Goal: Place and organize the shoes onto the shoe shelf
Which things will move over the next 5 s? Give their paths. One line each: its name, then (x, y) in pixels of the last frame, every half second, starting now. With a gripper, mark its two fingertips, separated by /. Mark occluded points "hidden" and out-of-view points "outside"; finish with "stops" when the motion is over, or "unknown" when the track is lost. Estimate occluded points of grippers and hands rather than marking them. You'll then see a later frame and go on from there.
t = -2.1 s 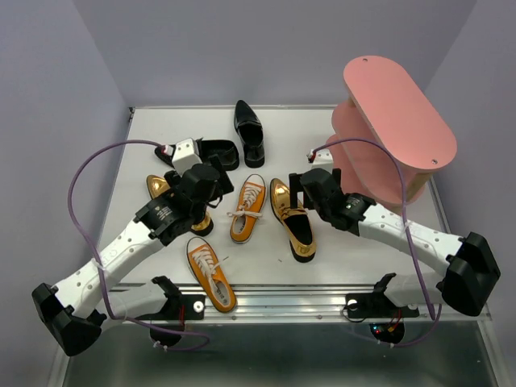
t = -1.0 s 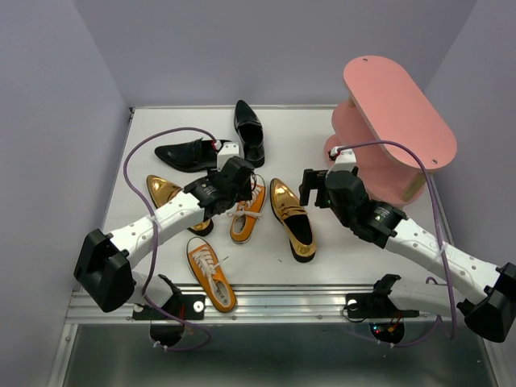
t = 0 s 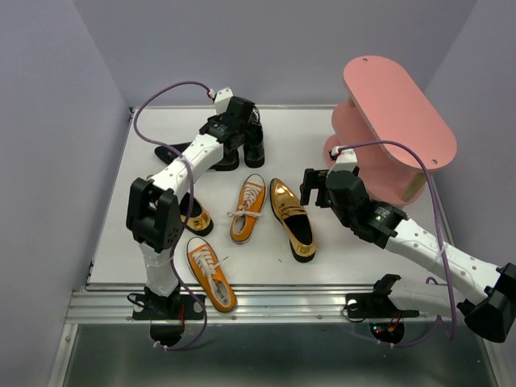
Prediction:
black loafer: (249, 133) (249, 133) (250, 134) (258, 137) (273, 145) (293, 158) (311, 170) (328, 181) (346, 186) (354, 188) (361, 192)
robot's left gripper: (227, 140)/(246, 133) (234, 133)/(246, 128) (242, 143)/(245, 142) (244, 143)/(244, 143) (254, 137)/(254, 137) (266, 158)/(266, 158) (293, 165)/(293, 165) (311, 174)/(311, 174) (330, 176)/(330, 176) (338, 177)/(338, 177) (345, 179)/(345, 179)
robot's right gripper: (301, 186)/(331, 183) (302, 189)/(332, 186) (303, 189)/(332, 187) (306, 188)/(336, 186) (311, 173)/(343, 172) (316, 171)/(348, 170) (319, 168)/(351, 167) (320, 165)/(352, 165) stops

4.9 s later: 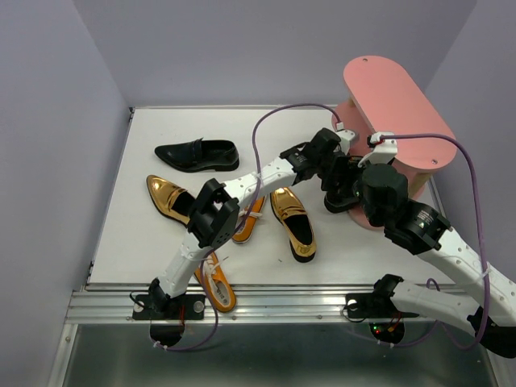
black loafer: (198, 156) (198, 156) (198, 156) (198, 156) (198, 156) (198, 156) (198, 156) (201, 153) (227, 144) (269, 136) (272, 140)
robot's left gripper: (344, 179)/(344, 179) (349, 181)/(349, 181) (343, 180)/(357, 188) (333, 177)/(350, 186) (283, 171)/(302, 178) (222, 137)/(241, 131) (215, 149)/(231, 140) (228, 144)/(228, 144) (243, 150)/(243, 150) (275, 159)/(275, 159) (270, 144)/(285, 155)
robot's right gripper: (323, 166)/(355, 167) (323, 166)/(356, 167) (323, 167)/(355, 168) (322, 167)/(354, 168) (319, 169)/(351, 169) (316, 173)/(347, 172) stops

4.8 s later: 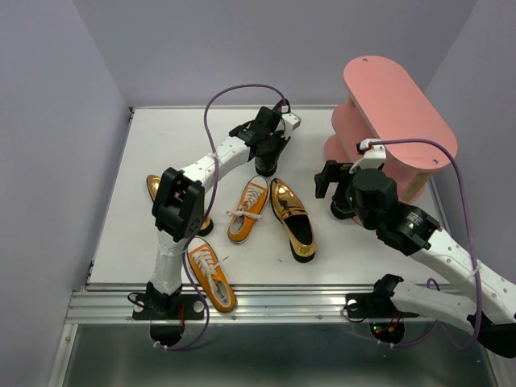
black loafer: (272, 138) (271, 142) (271, 142) (271, 143) (275, 151) (280, 154) (297, 157) (313, 160) (325, 160) (334, 158) (339, 159)
robot's left gripper: (274, 156)/(278, 160) (270, 143)/(286, 151) (272, 145)/(286, 149) (276, 158)/(276, 158) (274, 168)/(274, 168) (277, 166)/(277, 166) (286, 173)/(286, 173) (308, 170)/(308, 170) (315, 173)/(315, 173) (325, 170)/(325, 170) (331, 170)/(331, 170)
robot's right gripper: (316, 175)/(347, 174) (316, 175)/(347, 175) (316, 175)/(348, 175) (317, 175)/(348, 175) (318, 175)/(349, 174) (320, 175)/(351, 175) (322, 176)/(353, 176) (323, 177)/(355, 177) stops

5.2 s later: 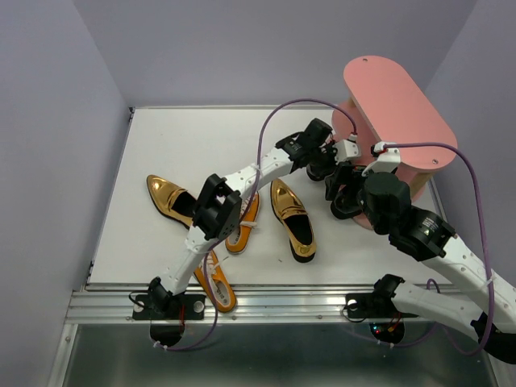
gold loafer: (179, 205) (179, 205) (179, 205) (179, 205) (179, 205) (179, 205) (179, 205) (179, 205) (179, 205) (181, 188) (189, 161)
robot's left gripper: (334, 170)/(334, 170) (336, 173)/(336, 173) (340, 170)/(340, 170) (345, 160)/(346, 170) (340, 157)/(343, 171) (324, 144)/(332, 170) (270, 154)/(288, 174) (196, 151)/(224, 150) (185, 193)/(206, 181) (196, 204)/(200, 202) (208, 163)/(208, 163)
robot's right gripper: (327, 176)/(358, 177) (327, 178)/(359, 179) (328, 178)/(359, 179) (329, 179)/(361, 180) (329, 179)/(361, 181) (329, 179)/(361, 180) (327, 177)/(359, 178) (315, 178)/(345, 176) (310, 177)/(340, 174) stops

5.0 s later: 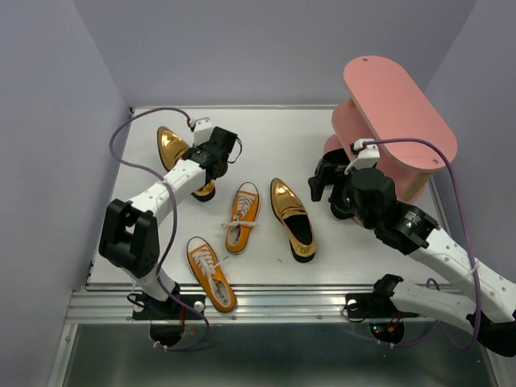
gold loafer: (185, 163) (252, 139) (262, 138) (266, 141) (268, 146) stops
robot's left gripper: (205, 167)/(205, 167) (265, 157)/(265, 157) (269, 156)/(269, 156) (270, 155)/(270, 155) (271, 157)/(271, 157) (259, 132)/(278, 148) (234, 120)/(259, 127) (238, 129)/(256, 134) (255, 146)/(273, 155) (265, 161)/(265, 161) (263, 154)/(263, 154)
robot's right gripper: (310, 179)/(340, 176) (314, 177)/(344, 175) (316, 176)/(347, 175) (318, 176)/(348, 175) (320, 178)/(351, 177) (319, 178)/(350, 177) (319, 178)/(350, 177) (319, 178)/(350, 177) (319, 178)/(350, 177) (319, 178)/(350, 177) (326, 168)/(358, 167)

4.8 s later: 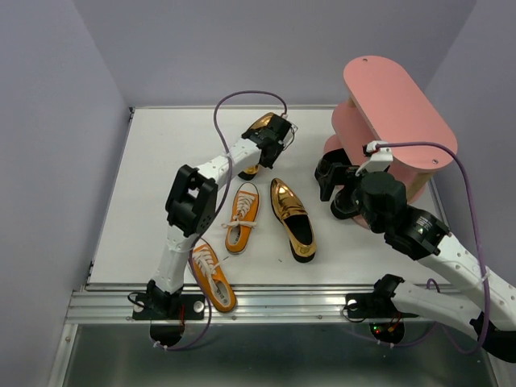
gold loafer: (257, 146) (278, 147) (300, 148) (317, 146) (329, 141) (337, 133) (345, 129) (352, 127) stops
robot's left gripper: (263, 162)/(263, 162) (268, 146)/(268, 146) (295, 168)/(295, 168) (306, 156)/(306, 156) (317, 157)/(317, 157) (323, 150)/(323, 150) (329, 148)/(329, 148) (336, 143)/(336, 143) (341, 143)/(341, 143) (344, 140)/(344, 140) (351, 109)/(356, 129)
robot's right gripper: (320, 177)/(351, 176) (338, 151)/(373, 152) (355, 138)/(392, 140) (355, 138)/(392, 140) (354, 138)/(391, 141) (348, 139)/(385, 141) (349, 139)/(385, 142) stops

